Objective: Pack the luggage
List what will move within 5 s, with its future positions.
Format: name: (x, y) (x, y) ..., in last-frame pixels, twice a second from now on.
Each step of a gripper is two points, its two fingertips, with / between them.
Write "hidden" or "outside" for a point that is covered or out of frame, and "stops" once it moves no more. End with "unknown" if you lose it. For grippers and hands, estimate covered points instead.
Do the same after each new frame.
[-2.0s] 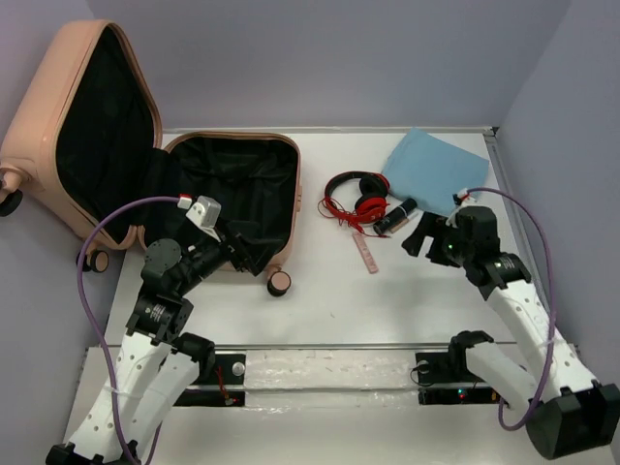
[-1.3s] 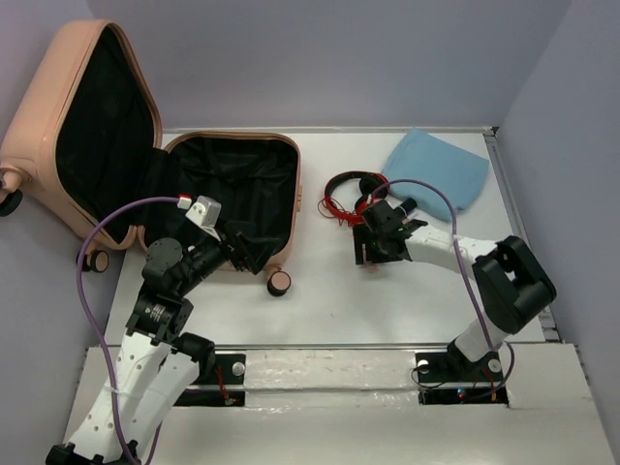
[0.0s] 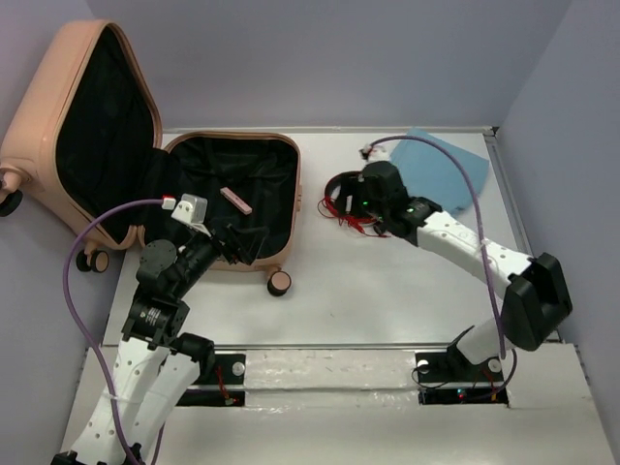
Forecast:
black cylindrical bottle: (395, 216) (395, 216) (395, 216) (396, 218) (397, 221) (388, 212) (281, 206) (270, 226) stops
thin beige cosmetic tube: hidden (403, 222) (403, 222) (406, 225) (419, 241) (429, 254) (436, 265) (440, 270) (443, 274) (444, 275) (438, 267)
robot's right gripper: (338, 201)/(359, 200) (408, 195)/(425, 201) (399, 200)/(415, 206) (397, 206)/(412, 213) (399, 209)/(411, 214) (389, 191)/(401, 196) (275, 182)/(287, 183) (287, 188)/(310, 190) (434, 249)/(455, 265) (441, 266)/(452, 277) (440, 264)/(441, 265)

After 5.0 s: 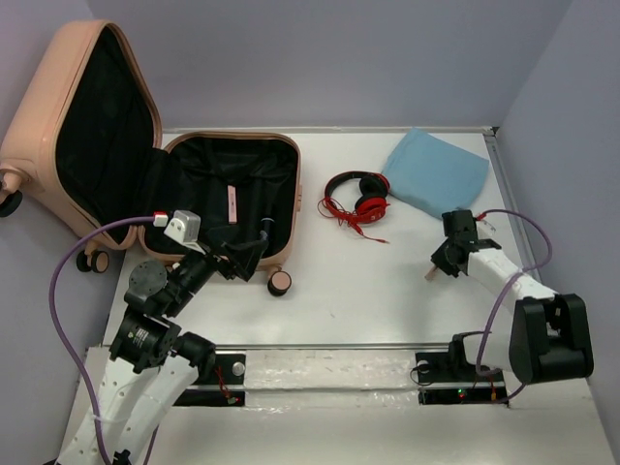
thin beige cosmetic tube: (438, 267) (307, 208) hidden hidden hidden hidden hidden hidden hidden hidden hidden
red and black headphones: (357, 198) (357, 198) (357, 198) (357, 198) (361, 198) (276, 187) (228, 196) (218, 205) stops
folded light blue cloth: (434, 174) (434, 174) (434, 174) (434, 174) (434, 174) (434, 174) (434, 174) (434, 174) (432, 175) (415, 194) (384, 252)
robot's left gripper: (239, 226)/(267, 239) (235, 223)/(264, 234) (233, 221)/(263, 231) (234, 221)/(263, 231) (234, 221)/(263, 231) (233, 221)/(262, 230) (222, 219)/(253, 226) (223, 220)/(254, 227) (227, 219)/(256, 228) (254, 219)/(279, 227) (322, 221)/(350, 228)
robot's right gripper: (440, 264)/(441, 265) (307, 199)/(309, 199) (296, 191)/(317, 189) (319, 208)/(339, 198) (335, 204)/(337, 204) (252, 149)/(254, 148) (235, 190)/(258, 171) (464, 172)/(490, 191) (449, 183)/(463, 201) (431, 208)/(434, 211) (411, 244)/(433, 260)

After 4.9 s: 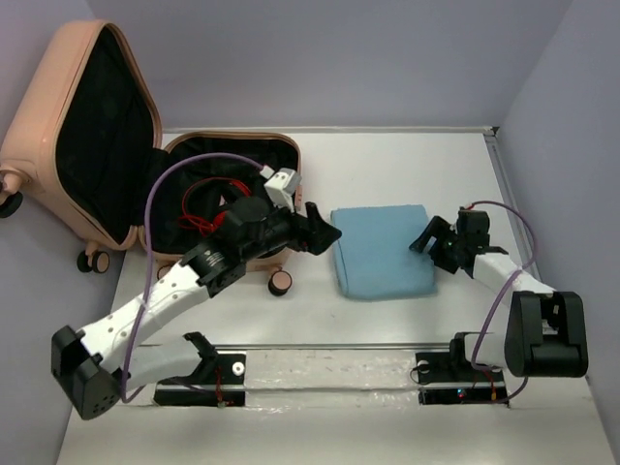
folded light blue cloth: (384, 252) (386, 255) (393, 252) (394, 251) (394, 251) (394, 251) (395, 250) (382, 230) (307, 201) (234, 195) (223, 212)
robot's left gripper: (312, 221)/(337, 230) (325, 241)/(355, 248) (322, 259)/(352, 262) (336, 244)/(360, 241) (330, 241)/(356, 237) (332, 246)/(359, 243) (358, 241)/(365, 240) (365, 222)/(368, 222) (307, 135)/(309, 133) (197, 171)/(199, 168) (180, 168)/(207, 152)
robot's right gripper: (410, 246)/(431, 260) (410, 246)/(419, 252) (425, 246)/(427, 248) (424, 245)/(426, 247) (423, 245)/(426, 247) (423, 245)/(425, 247) (422, 244)/(424, 246) (407, 234)/(409, 236) (347, 168)/(349, 169) (242, 209)/(245, 209) (244, 217)/(269, 214)

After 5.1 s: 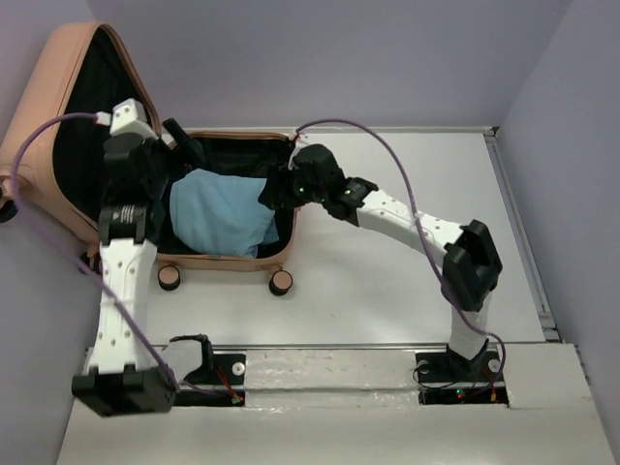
peach hard-shell suitcase: (147, 167) (147, 166) (148, 165) (150, 163) (148, 165) (148, 165) (162, 165) (207, 170) (239, 177) (254, 189) (286, 194)
folded light blue cloth: (223, 212) (224, 211) (225, 210) (225, 210) (225, 210) (225, 210) (229, 209) (239, 207) hidden (254, 211) (286, 215)
robot's left gripper: (166, 159)/(198, 145) (106, 256)/(132, 228) (71, 242)/(90, 217) (79, 228)/(97, 208) (93, 235)/(118, 207) (76, 220)/(92, 201) (97, 206)/(98, 204) (169, 208)/(173, 207) (310, 236)/(329, 265) (250, 163)/(283, 166) (170, 187)/(192, 165)
robot's right gripper: (260, 199)/(279, 196) (253, 235)/(253, 235) (254, 226)/(264, 220) (258, 229)/(272, 219) (260, 229)/(274, 218) (276, 217)/(291, 209) (307, 203)/(324, 200) (306, 209)/(308, 209) (313, 199)/(316, 200) (333, 209)/(336, 209) (381, 204)/(384, 204)

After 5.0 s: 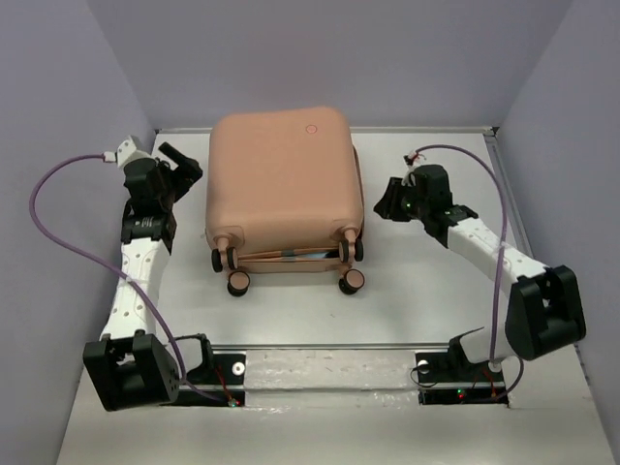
peach hard-shell suitcase: (286, 194) (287, 194) (300, 196) (304, 199) (304, 201) (304, 201) (304, 201) (306, 197) (309, 195) stops
folded light blue cloth: (286, 215) (287, 215) (311, 211) (318, 210) (320, 210) hidden hidden hidden hidden hidden hidden
robot's left gripper: (172, 183)/(196, 162) (194, 230)/(205, 213) (221, 245)/(234, 230) (223, 201)/(249, 189) (204, 126)/(228, 111) (213, 160)/(231, 146) (212, 187)/(227, 169) (232, 218)/(250, 204) (239, 187)/(264, 174) (234, 227)/(254, 220) (256, 252)/(266, 248)
robot's right gripper: (376, 207)/(384, 208) (376, 208)/(376, 208) (359, 166)/(359, 166) (355, 126)/(376, 129) (376, 212)/(376, 212) (382, 244)/(382, 244) (377, 200)/(377, 200) (335, 123)/(358, 123) (377, 189)/(377, 189) (324, 280)/(333, 272) (317, 266)/(323, 262)

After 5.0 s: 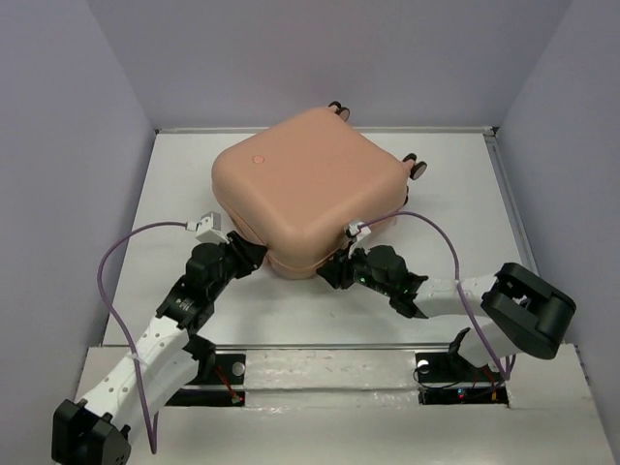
peach hard-shell suitcase: (312, 191) (318, 185) (326, 183) (332, 181) (334, 181) (334, 181) (327, 183) (318, 188) stops
robot's left gripper: (256, 252)/(266, 248) (271, 246)/(279, 243) (282, 241)/(290, 239) (262, 230)/(291, 227) (228, 119)/(254, 105) (239, 149)/(259, 135) (239, 172)/(255, 156) (236, 196)/(255, 181) (240, 204)/(265, 194) (255, 222)/(277, 223) (288, 258)/(305, 262)
robot's right gripper: (317, 266)/(323, 263) (324, 266)/(324, 266) (314, 285)/(314, 285) (284, 290)/(298, 283) (356, 259)/(356, 259) (406, 229)/(406, 229) (401, 195)/(401, 195) (383, 177)/(401, 179) (397, 209)/(397, 209) (383, 255)/(392, 253) (375, 254)/(384, 251)

